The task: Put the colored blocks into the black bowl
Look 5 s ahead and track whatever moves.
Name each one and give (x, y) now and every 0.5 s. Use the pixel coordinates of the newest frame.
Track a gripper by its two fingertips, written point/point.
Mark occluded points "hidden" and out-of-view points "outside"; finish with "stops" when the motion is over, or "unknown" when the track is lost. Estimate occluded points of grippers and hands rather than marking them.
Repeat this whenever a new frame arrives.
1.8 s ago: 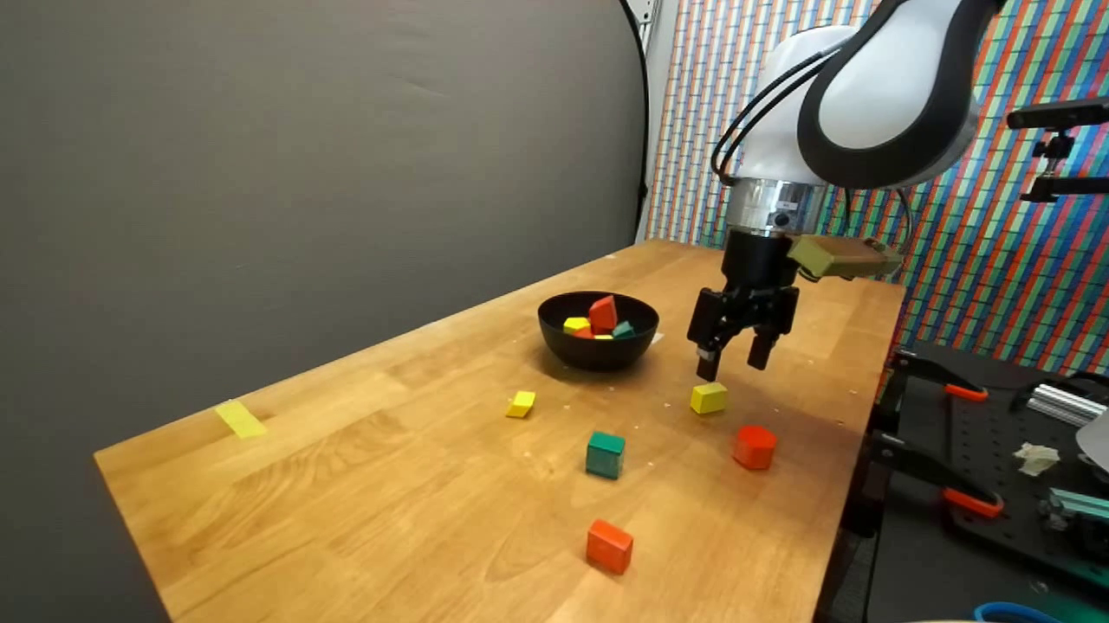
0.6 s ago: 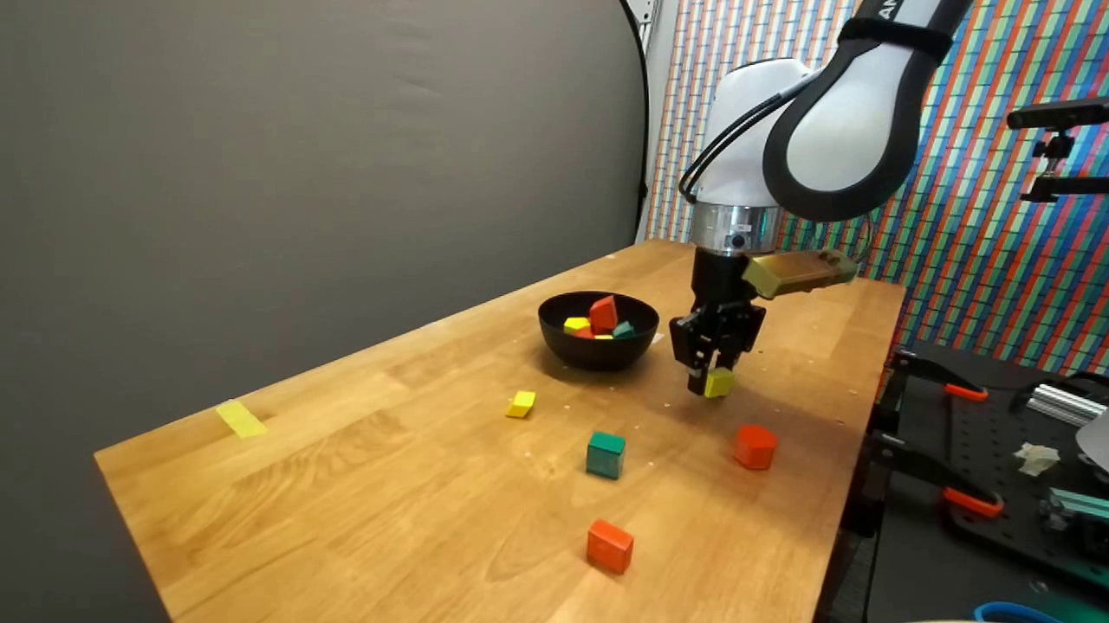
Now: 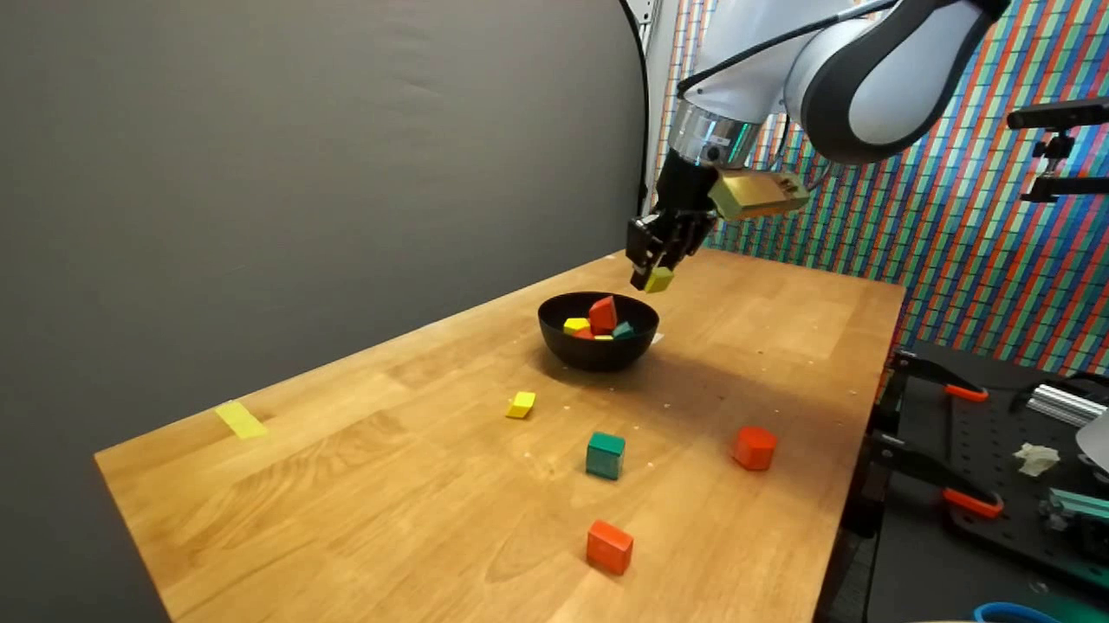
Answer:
yellow cube: (657, 279) (605, 309) (567, 331) stops
yellow diamond block: (520, 403) (520, 403) (520, 403) (520, 403) (520, 403) (520, 402) (528, 387) (554, 339) (580, 291) hidden hidden
gripper: (658, 282)/(638, 288) (589, 296)/(568, 303) (580, 291)/(541, 307) (554, 295)/(513, 320) (550, 365)/(524, 407) (533, 368)/(516, 408) (523, 394)/(517, 412) (515, 350)/(509, 365) (570, 262)/(561, 273) (606, 279)/(590, 300) (621, 294)/(603, 328)

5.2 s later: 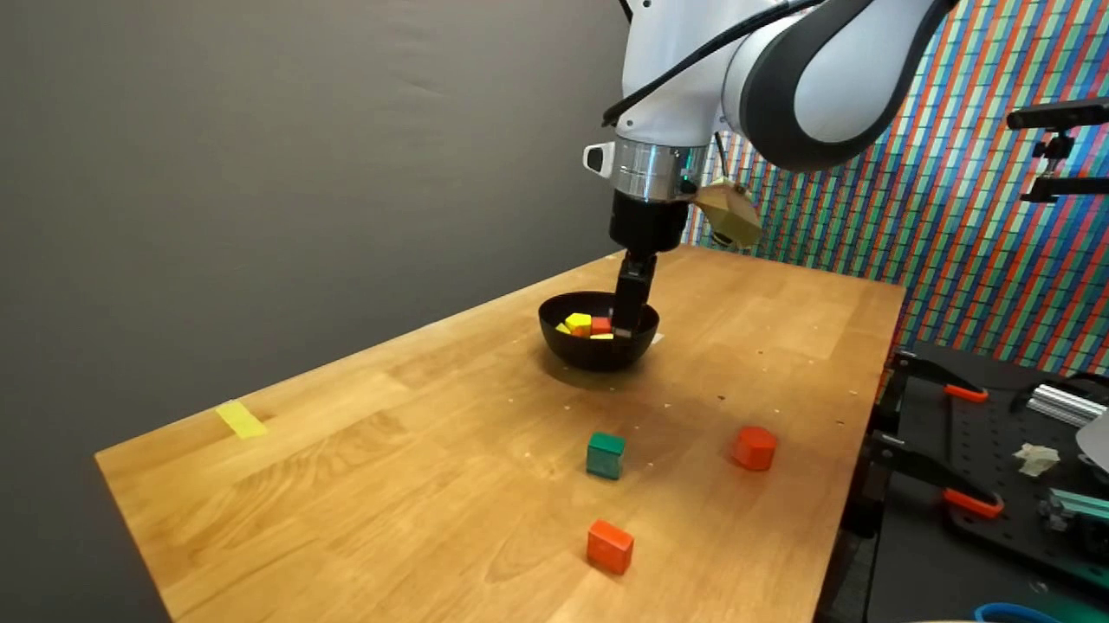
green cube: (605, 455) (605, 455) (605, 455) (604, 452) (593, 407) (603, 300) (594, 305) (591, 315) stops
gripper: (630, 312)/(621, 349) (637, 371)/(644, 414) (616, 414)/(617, 452) (592, 435)/(591, 455) (576, 397)/(574, 410) (585, 279)/(579, 286) (603, 239)/(588, 250) (602, 243)/(580, 259) (606, 262)/(578, 288) (605, 274)/(579, 308) (716, 406)/(727, 474)

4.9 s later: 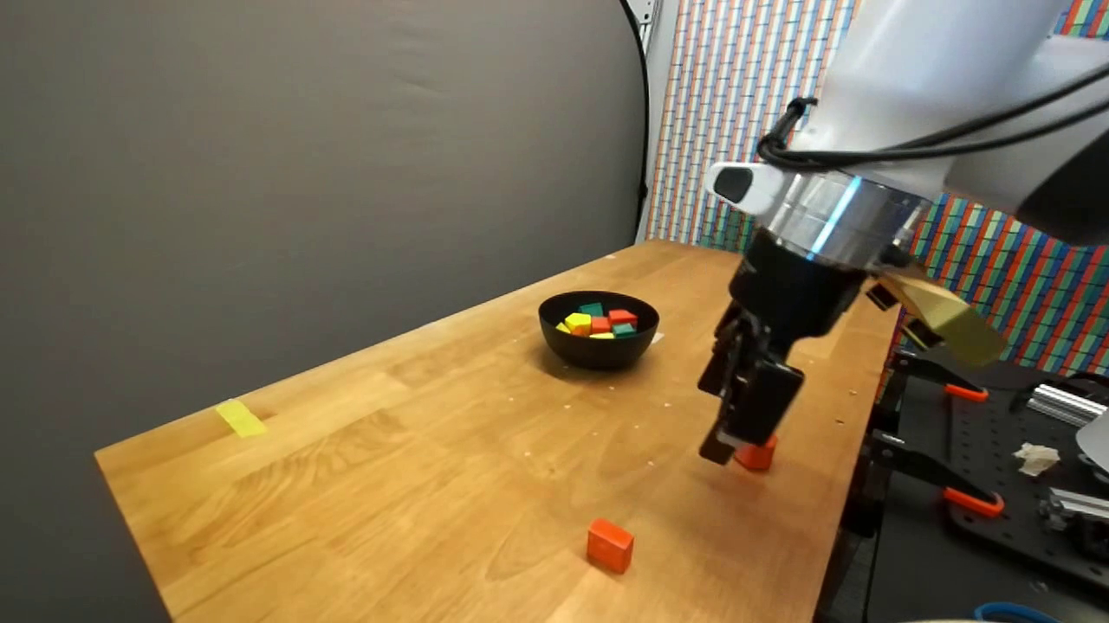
red rectangular block: (608, 547) (608, 547) (608, 547) (608, 547) (610, 556) (600, 536) (575, 414) (557, 261) (586, 261) (592, 294) (596, 313)
gripper: (700, 388)/(703, 450) (716, 452)/(751, 536) (670, 468)/(702, 543) (609, 491)/(634, 564) (592, 538)/(604, 580) (584, 541)/(589, 561) (521, 385)/(520, 399) (551, 240)/(545, 246) (578, 249)/(570, 254) (587, 248)/(570, 261) (650, 257)/(621, 286)

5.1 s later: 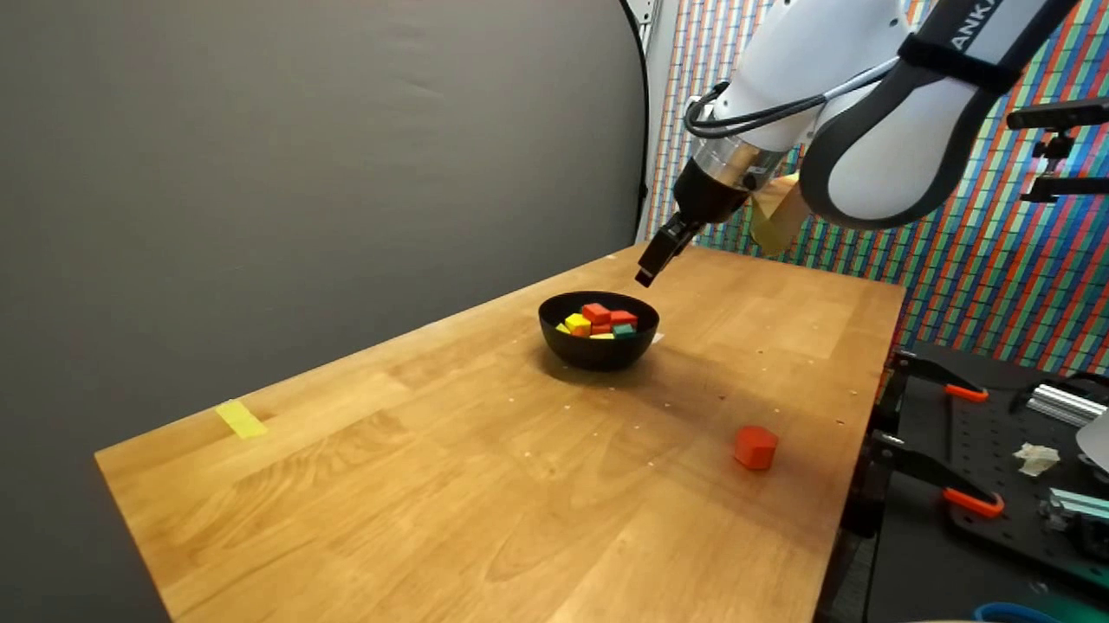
gripper: (669, 252)/(641, 282) (688, 243)/(660, 277) (676, 248)/(651, 281) (667, 259)/(643, 283) (720, 284)/(700, 315) (756, 311)/(750, 350) (704, 326)/(693, 362) (705, 336)/(693, 371) (738, 357)/(731, 397) (757, 372)/(751, 412) (767, 382)/(753, 415)

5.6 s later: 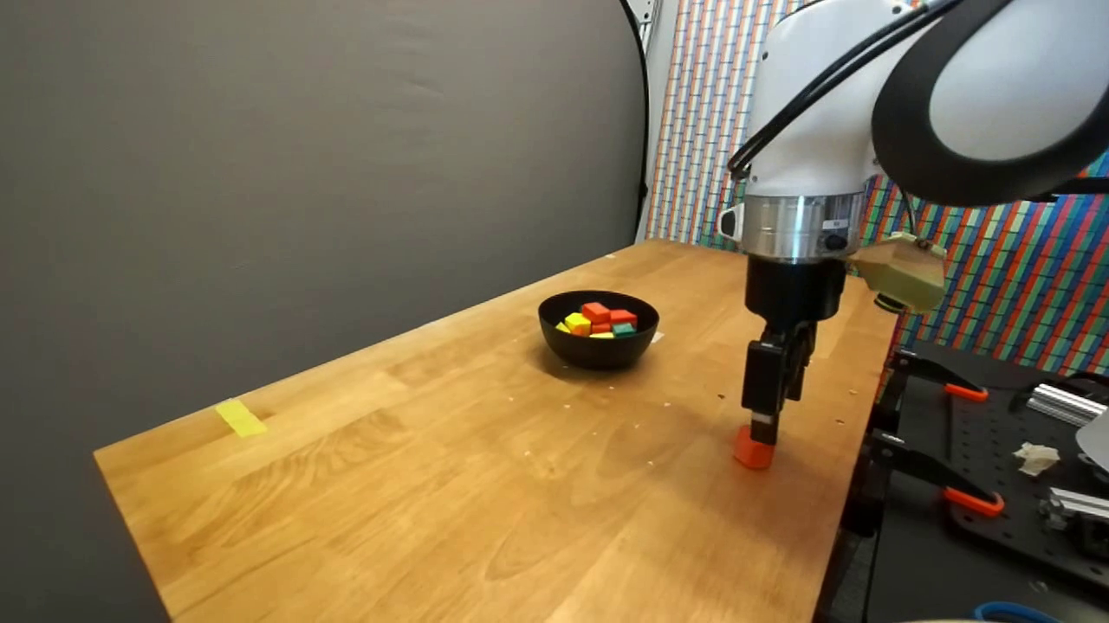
red hexagonal block: (754, 448) hidden (721, 433) (711, 427) (705, 424) (702, 426) (669, 395) (624, 346) (578, 297) (569, 311) (570, 314)
gripper: (785, 398)/(763, 439) (785, 444)/(764, 485) (758, 455)/(753, 464) (727, 426)/(722, 434) (729, 397)/(702, 431) (724, 413)/(698, 447) (711, 424)/(697, 442) (647, 299)/(630, 310) (596, 292)/(579, 300) (584, 270)/(552, 286) (598, 160)/(560, 171)

